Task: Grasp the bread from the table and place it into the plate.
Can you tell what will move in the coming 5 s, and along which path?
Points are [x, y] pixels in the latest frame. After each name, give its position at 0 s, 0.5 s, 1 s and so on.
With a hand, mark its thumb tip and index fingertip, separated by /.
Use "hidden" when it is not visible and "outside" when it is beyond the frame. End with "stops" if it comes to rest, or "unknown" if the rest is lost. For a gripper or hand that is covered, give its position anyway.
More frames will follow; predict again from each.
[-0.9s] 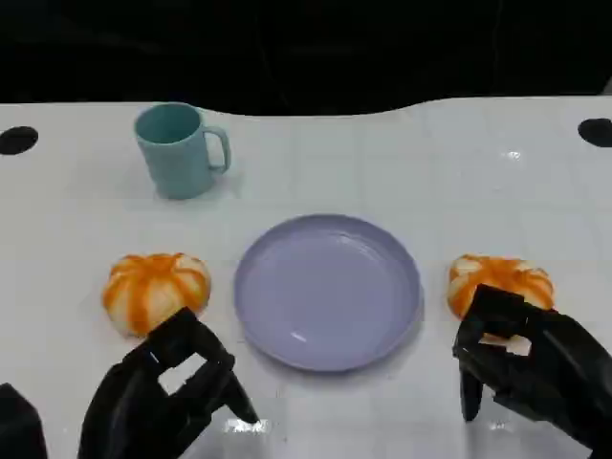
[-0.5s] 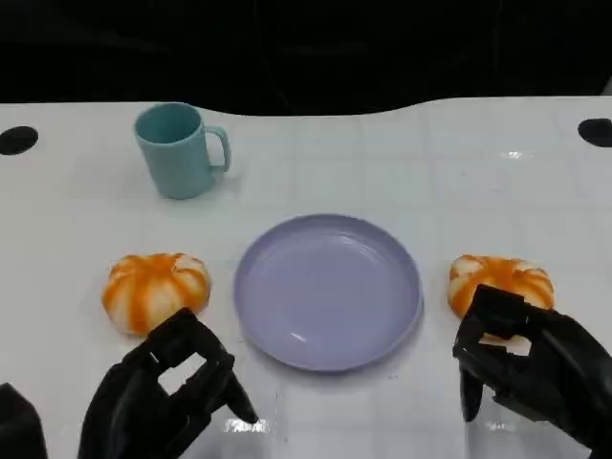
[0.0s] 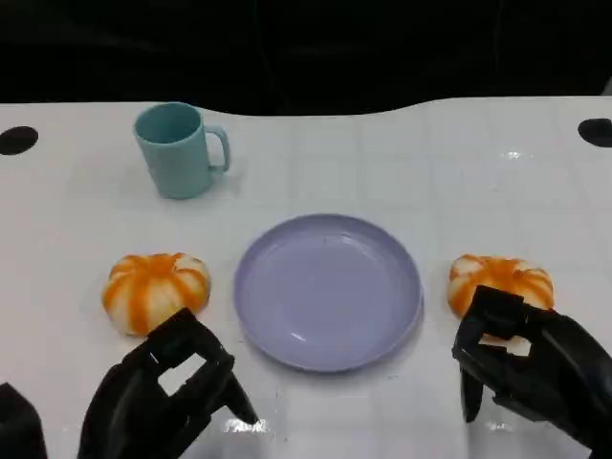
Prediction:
orange striped bread roll: [501, 296] [501, 296] [501, 296] [501, 296] [501, 296] [501, 296] [501, 296] [500, 294] [498, 290] [510, 289] [513, 274]
right black robot hand: [454, 352]/[470, 421] [460, 348]/[444, 346] [469, 353]/[435, 305] [482, 362]/[438, 287] [494, 371]/[440, 269] [506, 363]/[450, 263] [509, 356]/[453, 264] [505, 343]/[451, 270] [499, 326]/[450, 273] [489, 314]/[459, 283] [481, 299]/[466, 280]

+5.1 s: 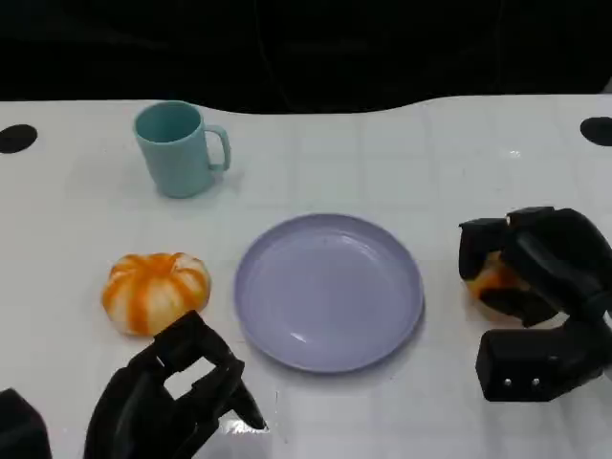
orange striped bread roll: [512, 270] [497, 222] [435, 219] [374, 253] [336, 272] [300, 236] [317, 231] [335, 258] [329, 268] [322, 279] [317, 288]
right black robot hand: [480, 296]/[467, 277] [470, 258]/[459, 240] [413, 259]/[405, 243] [358, 293]/[348, 279] [330, 319]/[306, 290] [323, 320]/[273, 230] [342, 320]/[295, 233] [354, 317]/[325, 291] [381, 329]/[357, 304] [407, 341]/[389, 318] [432, 355]/[422, 339]

